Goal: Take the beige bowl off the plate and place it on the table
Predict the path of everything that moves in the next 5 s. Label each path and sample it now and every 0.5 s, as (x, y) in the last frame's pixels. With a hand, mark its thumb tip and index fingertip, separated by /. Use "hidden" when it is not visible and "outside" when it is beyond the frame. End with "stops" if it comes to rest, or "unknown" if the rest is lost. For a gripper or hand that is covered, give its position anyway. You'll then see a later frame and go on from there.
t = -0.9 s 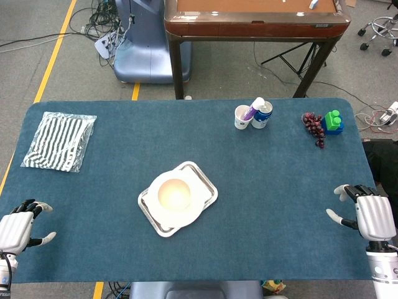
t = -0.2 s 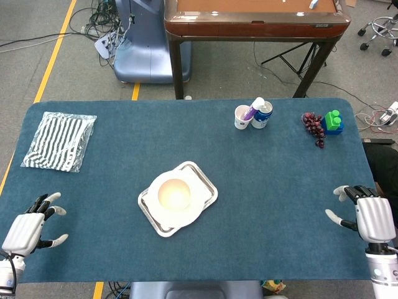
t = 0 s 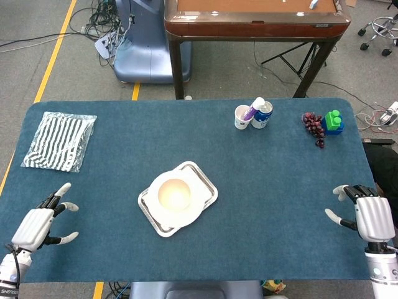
beige bowl: (174, 194) (174, 194) (174, 194) (174, 194) (174, 194) (174, 194) (174, 194) (174, 194) (171, 194) (165, 195) (156, 195)
left robot hand: (78, 233)/(78, 209) (111, 219)/(115, 196) (136, 215)/(141, 192) (148, 216)/(155, 196) (159, 218)/(165, 200) (165, 218)/(169, 202) (167, 216)/(170, 203) (169, 214)/(170, 204) (170, 213)/(169, 205) (170, 213)/(167, 207) (167, 212)/(164, 206)
right robot hand: (326, 209)/(334, 192) (330, 210)/(338, 192) (339, 209)/(349, 192) (342, 208)/(352, 191) (345, 207)/(356, 191) (347, 207)/(358, 190) (348, 207)/(359, 190) (349, 206)/(361, 189) stops

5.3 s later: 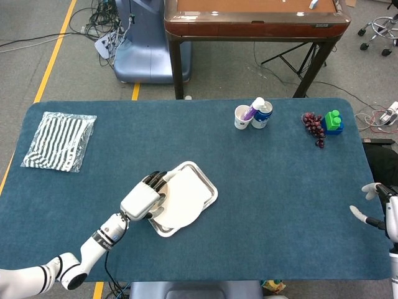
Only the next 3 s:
beige bowl: (152, 192) (134, 183) (113, 181) (105, 181) stops
left robot hand: (163, 209)/(159, 204) (145, 201)/(141, 196) (124, 197)/(121, 192) (112, 196)/(114, 183) (101, 197)/(109, 172) (73, 212)/(77, 184) (62, 224)/(63, 197)

